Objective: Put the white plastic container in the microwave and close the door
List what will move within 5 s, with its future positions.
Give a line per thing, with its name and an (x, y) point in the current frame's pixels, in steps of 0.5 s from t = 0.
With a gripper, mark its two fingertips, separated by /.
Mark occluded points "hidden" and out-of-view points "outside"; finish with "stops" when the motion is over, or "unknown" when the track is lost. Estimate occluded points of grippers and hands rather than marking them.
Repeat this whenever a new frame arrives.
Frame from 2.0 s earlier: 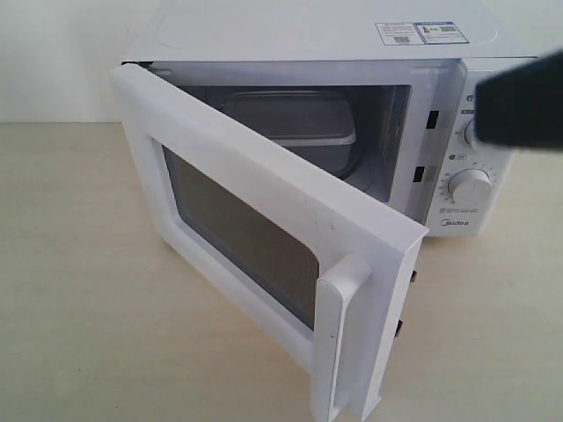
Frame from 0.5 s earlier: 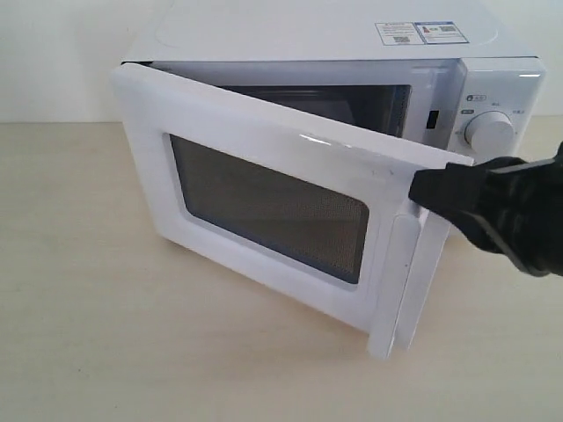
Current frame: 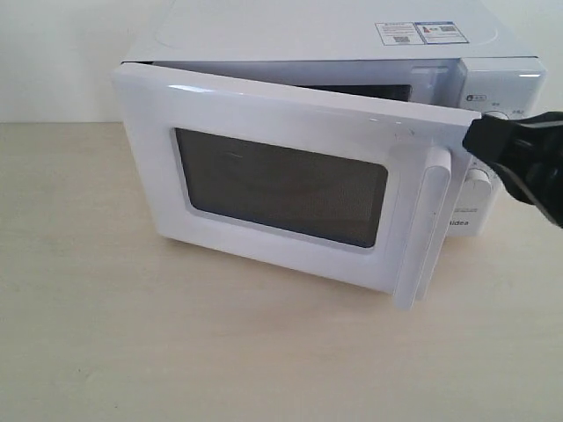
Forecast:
robot's right gripper: (488, 99)/(489, 99) (403, 42)/(403, 42) outside outside outside (356, 25)/(357, 25) (427, 94)/(428, 94) (341, 112)/(342, 112) (344, 127)/(344, 127) (366, 100)/(366, 100) (393, 97)/(393, 97)

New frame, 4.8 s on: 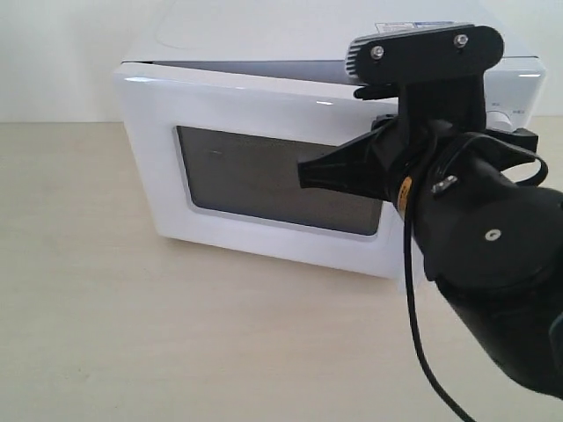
white microwave door: (296, 175) (295, 168) (295, 163) (294, 159) (292, 155) stops
robot's right gripper: (385, 101)/(385, 101) (407, 90)/(407, 90) (404, 79)/(404, 79) (409, 86)/(409, 86) (407, 78)/(408, 78) (422, 56)/(422, 56) (306, 48)/(306, 48) (378, 2)/(379, 2) (471, 26)/(471, 26) outside outside

